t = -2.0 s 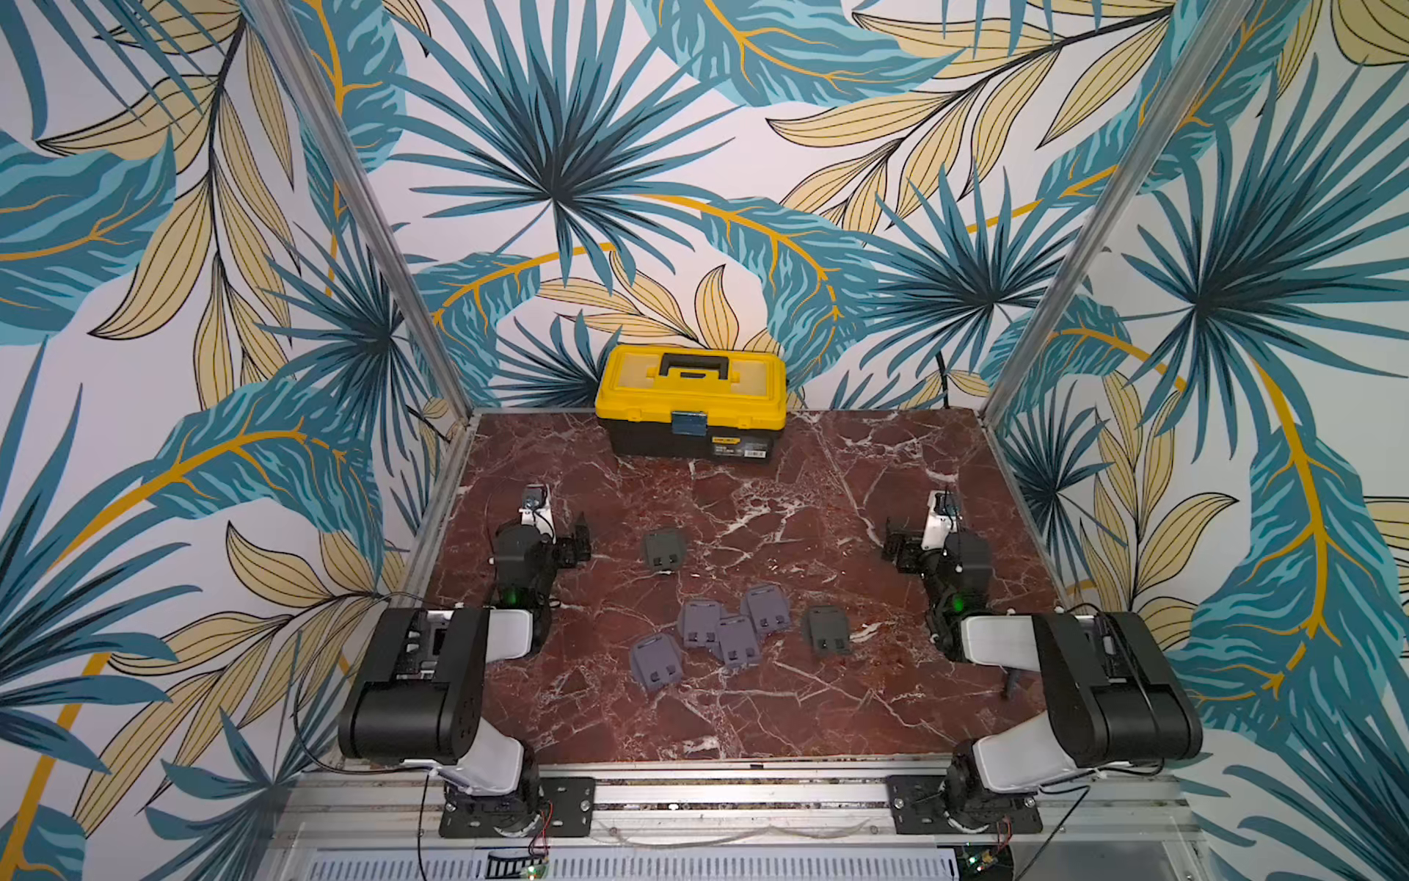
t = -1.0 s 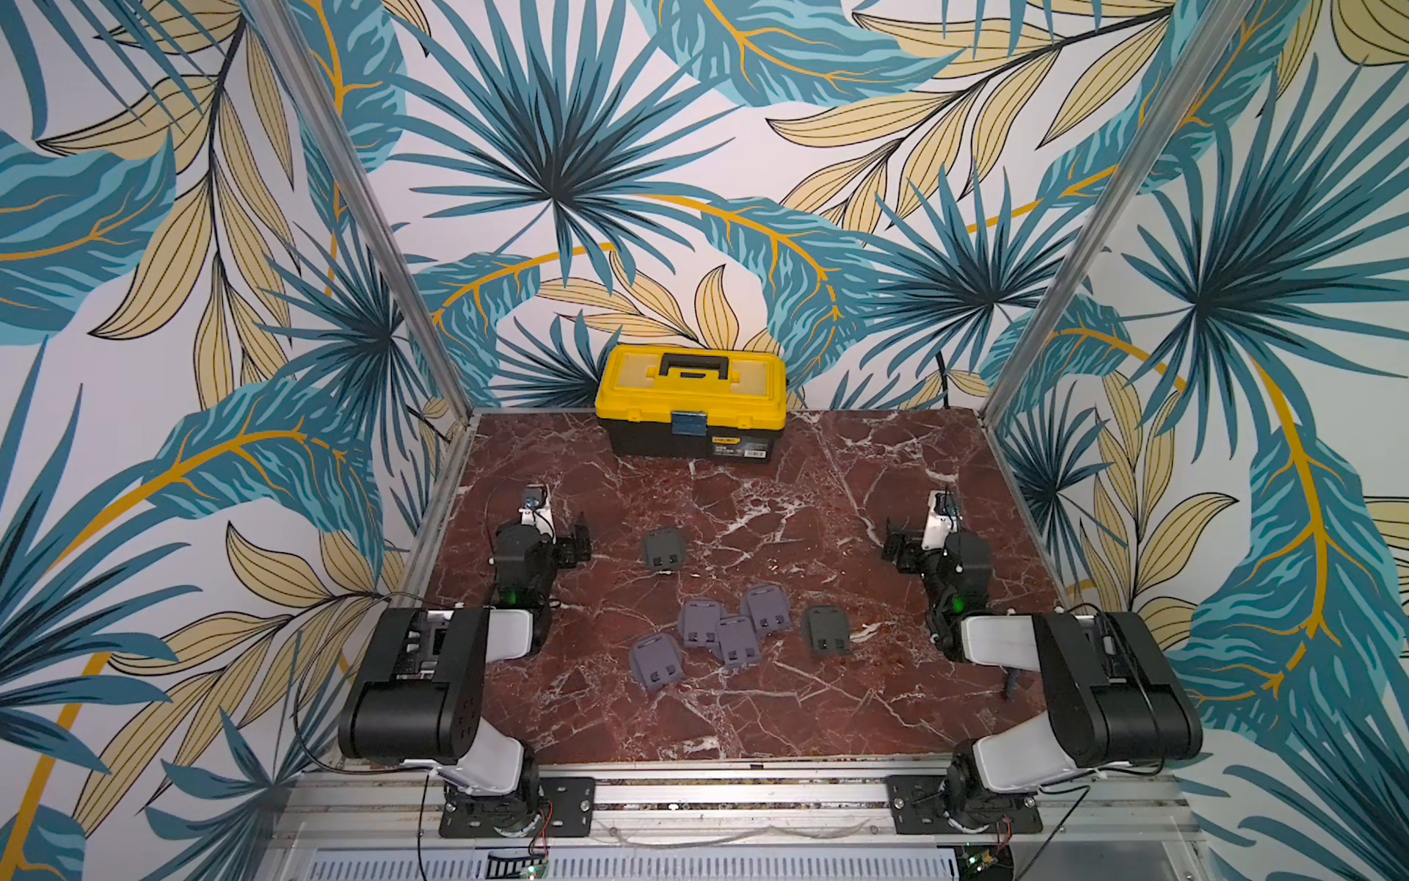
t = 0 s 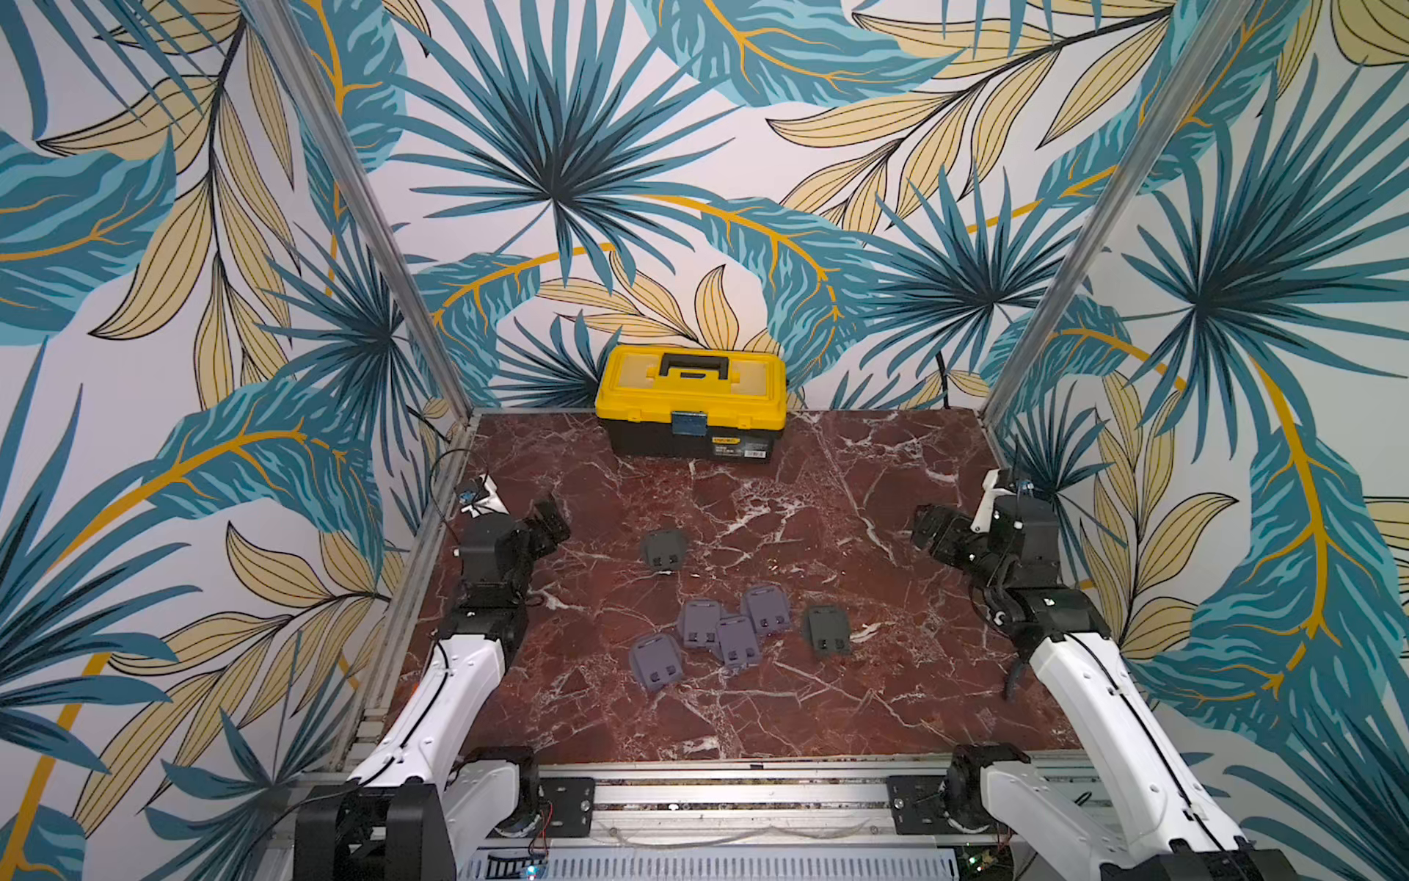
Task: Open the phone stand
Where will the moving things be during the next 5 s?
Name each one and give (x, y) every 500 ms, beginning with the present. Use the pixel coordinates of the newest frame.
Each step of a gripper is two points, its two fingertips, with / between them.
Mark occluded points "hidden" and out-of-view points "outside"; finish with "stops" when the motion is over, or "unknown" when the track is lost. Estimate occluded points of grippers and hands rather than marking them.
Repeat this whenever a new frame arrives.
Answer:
dark grey phone stand: (828, 630) (828, 630) (828, 630) (828, 630) (828, 630) (828, 630) (828, 630) (830, 621) (825, 588) (818, 566) (812, 554)
robot's left gripper: (498, 520)/(550, 497) (531, 533)/(583, 512) (540, 539)/(592, 519) (540, 541)/(592, 522) (541, 542)/(593, 522) (542, 539)/(594, 520) (544, 542)/(596, 522) (602, 542)/(651, 528) (705, 560)/(748, 560) (751, 558)/(775, 561) (773, 565)/(791, 569)
robot's right gripper: (917, 511)/(971, 533) (872, 584)/(932, 597) (835, 619)/(883, 624) (811, 622)/(855, 625) (807, 625)/(846, 627) (808, 630)/(847, 632) (812, 632)/(844, 633) (812, 619)/(845, 620) (806, 581)/(838, 585) (798, 554)/(829, 560) (796, 545)/(826, 552)

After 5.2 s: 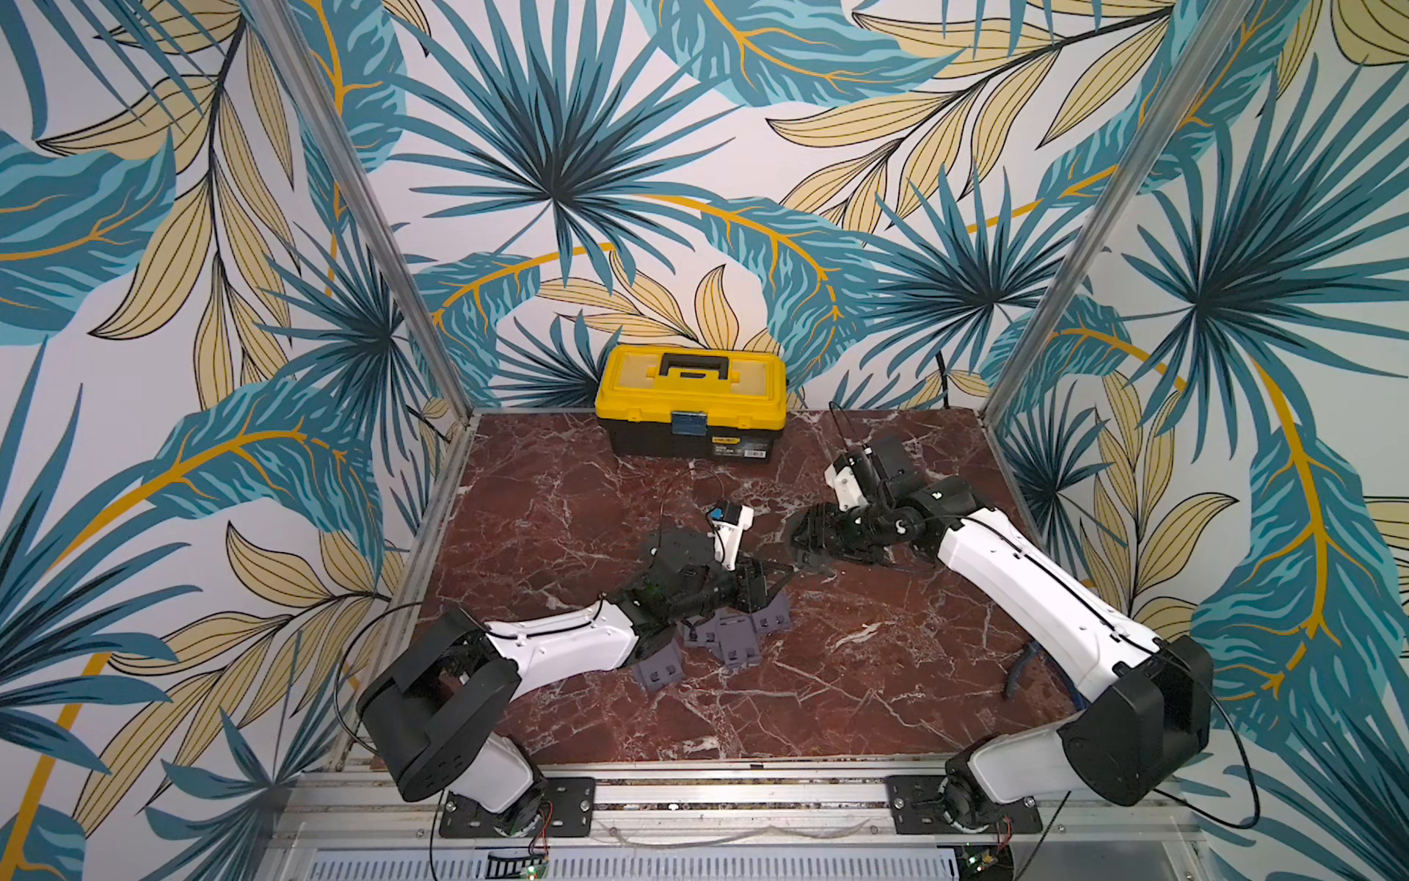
robot's left gripper: (775, 567)/(793, 572) (783, 558)/(798, 562) (794, 552)/(801, 553) (795, 550)/(795, 551) (792, 556)/(792, 556) (789, 557)/(789, 557) (786, 561)/(786, 561) (783, 557)/(790, 561) (792, 557)/(804, 564) (803, 556)/(814, 562) (812, 556)/(815, 558)

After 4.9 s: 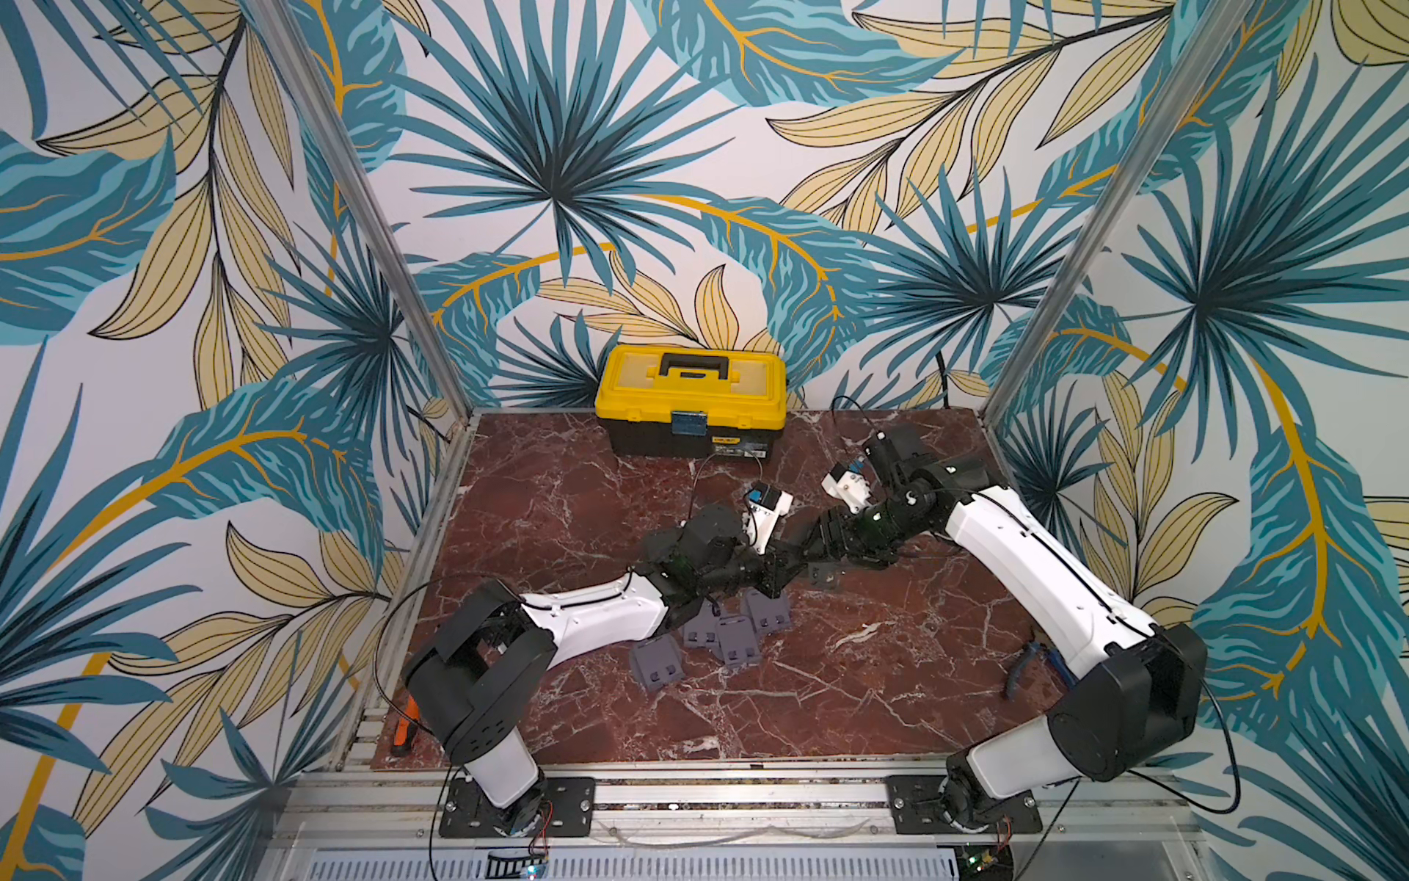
dark grey phone stand: (823, 562) (821, 560) (821, 556) (821, 555) (819, 553) (818, 550) (816, 547) (813, 544) stops
robot's right gripper: (801, 558)/(828, 564) (800, 553)/(828, 560) (806, 529)/(842, 539) (803, 525)/(835, 534) (796, 526)/(828, 536) (797, 527)/(824, 534) (804, 516)/(831, 524) (819, 514)/(846, 522) stops

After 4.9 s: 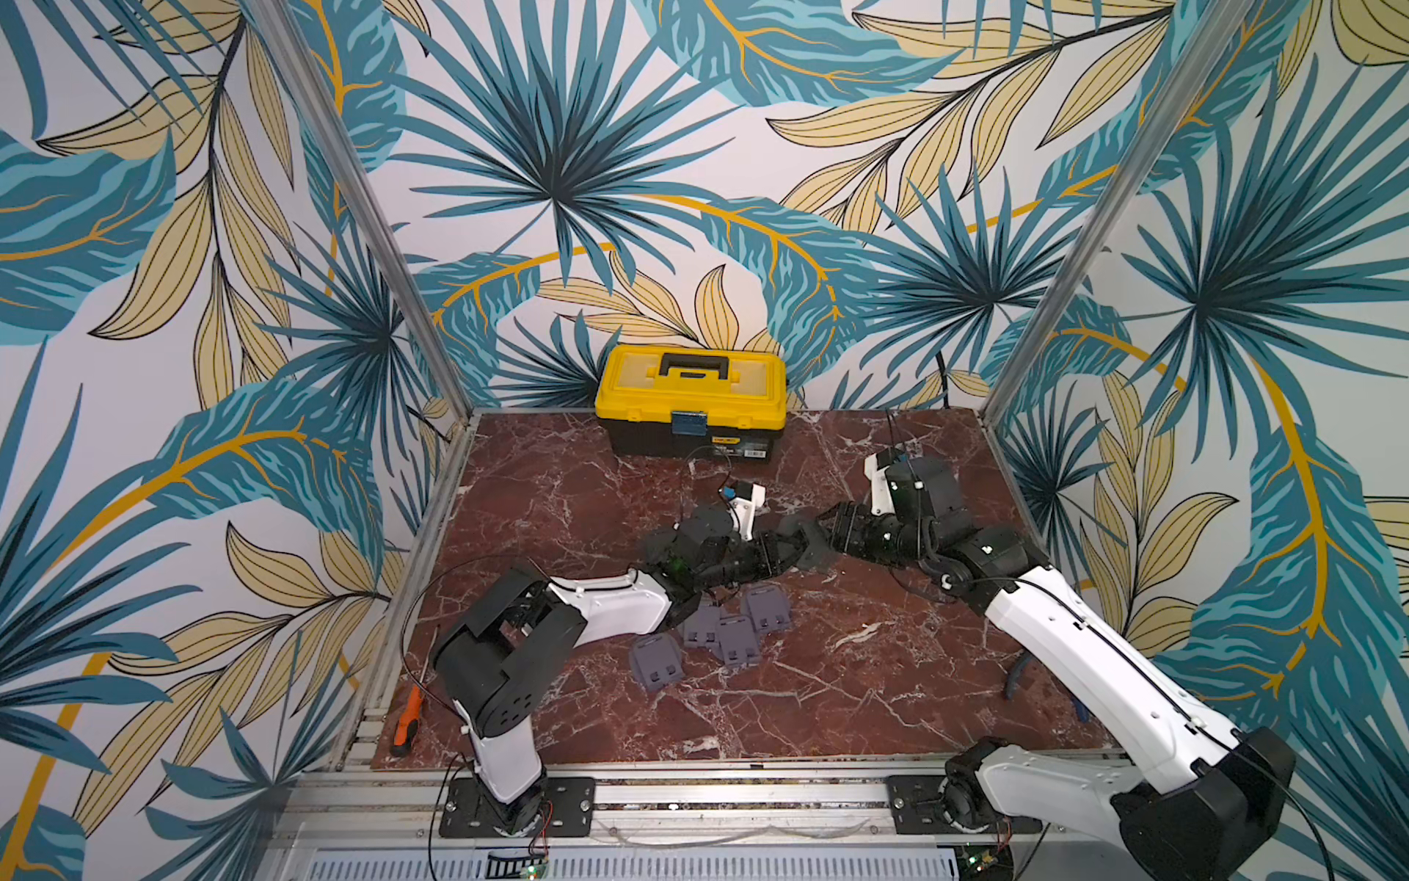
dark grey phone stand: (806, 540) (804, 540) (784, 524) (783, 520) (782, 515) (780, 514) (779, 513) (777, 513) (785, 510) (795, 507) (805, 505)
robot's left gripper: (802, 546)/(804, 545) (801, 546)/(803, 545) (780, 530)/(782, 529) (774, 524)/(776, 523) (783, 526)/(785, 524) (786, 525)/(788, 524) (784, 525)/(789, 522) (770, 548)/(784, 541) (745, 538)/(767, 533) (702, 534)/(734, 531) (675, 538)/(713, 535)
robot's right gripper: (819, 522)/(848, 531) (818, 522)/(846, 530) (817, 521)/(853, 532) (805, 522)/(844, 533) (778, 514)/(819, 520) (780, 515)/(811, 519) (781, 515)/(811, 518) (776, 509)/(807, 513) (784, 506)/(816, 508) (791, 499)/(824, 500) (801, 502)/(832, 503)

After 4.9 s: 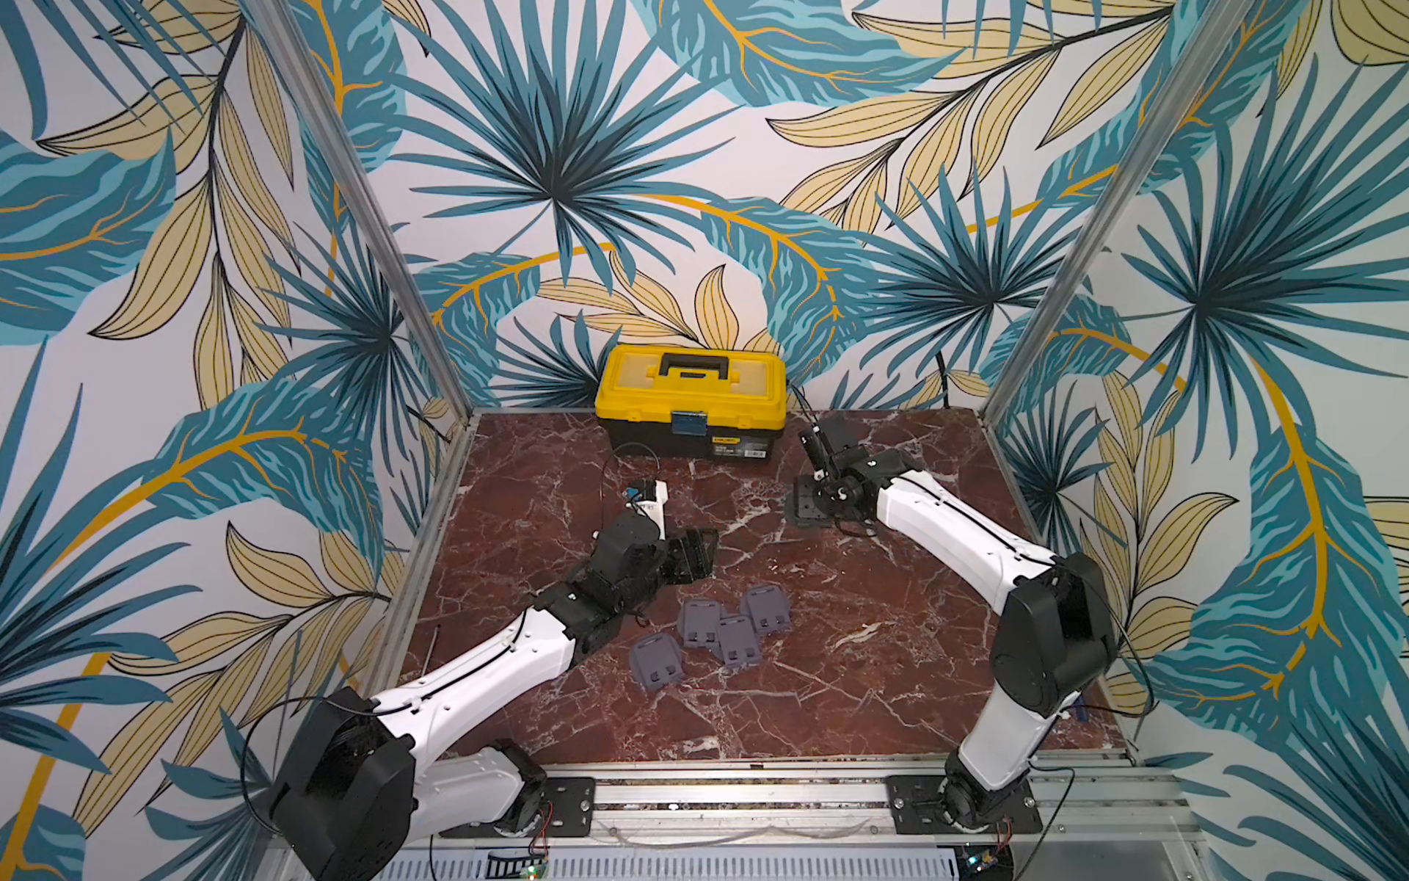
robot's left gripper: (679, 537)/(717, 534) (659, 540)/(701, 535) (649, 539)/(693, 534) (647, 541)/(692, 534) (646, 541)/(690, 535) (645, 541)/(689, 534) (644, 542)/(688, 535) (641, 542)/(685, 536) (637, 543)/(682, 536) (655, 525)/(704, 520) (648, 554)/(694, 546)
robot's right gripper: (800, 503)/(831, 503) (796, 495)/(826, 496) (786, 486)/(815, 487) (780, 492)/(808, 493) (777, 494)/(805, 494) (776, 493)/(805, 494) (773, 493)/(806, 494) (765, 492)/(814, 494) (779, 470)/(830, 477) (793, 520)/(849, 524) (774, 586)/(822, 583)

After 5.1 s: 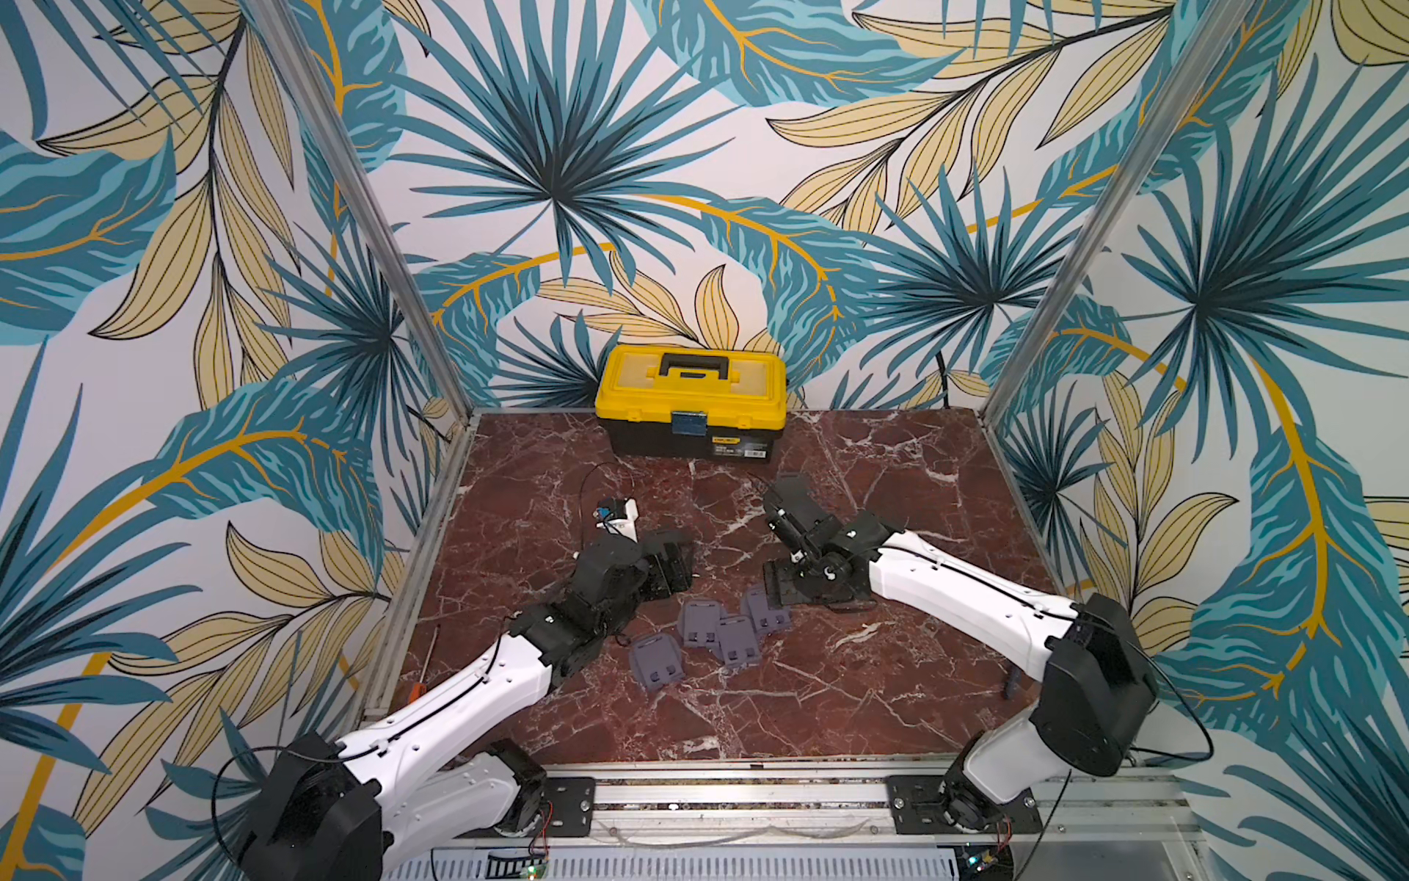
purple phone stand: (766, 608) (766, 608) (766, 608) (766, 608) (766, 608) (766, 608) (770, 609) (784, 610) (795, 584) (793, 568) (791, 565)
robot's left gripper: (644, 555)/(691, 546) (632, 562)/(679, 551) (630, 566)/(676, 555) (626, 567)/(672, 555) (625, 566)/(671, 554) (624, 566)/(671, 554) (623, 569)/(670, 556) (625, 571)/(672, 559) (680, 571)/(716, 564) (737, 571)/(763, 569) (753, 568)/(772, 566)
robot's right gripper: (770, 594)/(817, 590) (758, 606)/(799, 601) (747, 609)/(787, 602) (748, 613)/(788, 605) (746, 611)/(787, 603) (752, 610)/(789, 603) (756, 611)/(788, 605) (767, 610)/(798, 605) (778, 575)/(810, 576) (777, 560)/(808, 564) (771, 555)/(801, 559)

